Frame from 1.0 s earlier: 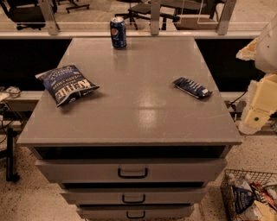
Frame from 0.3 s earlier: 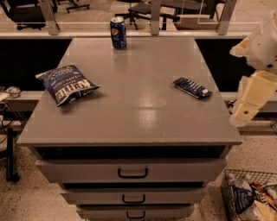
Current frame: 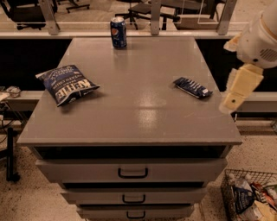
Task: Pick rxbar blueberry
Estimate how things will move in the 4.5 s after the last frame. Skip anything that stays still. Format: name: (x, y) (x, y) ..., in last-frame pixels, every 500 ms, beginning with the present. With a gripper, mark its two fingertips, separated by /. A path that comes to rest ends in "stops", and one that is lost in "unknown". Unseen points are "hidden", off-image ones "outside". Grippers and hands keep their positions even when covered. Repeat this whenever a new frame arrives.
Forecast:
dark blue RXBAR snack bar: (193, 88) (193, 88) (193, 88) (193, 88) (192, 86) (192, 83) (192, 79) (186, 69) (180, 58) (176, 49)
robot gripper: (225, 110)/(225, 47) (212, 100)/(219, 48) (200, 98)/(211, 57) (191, 96)/(197, 73) (189, 91)/(191, 77) (190, 85)/(190, 76) (191, 79)/(188, 75) (186, 67)/(183, 63) (181, 55)/(178, 51) (177, 45)/(175, 41)

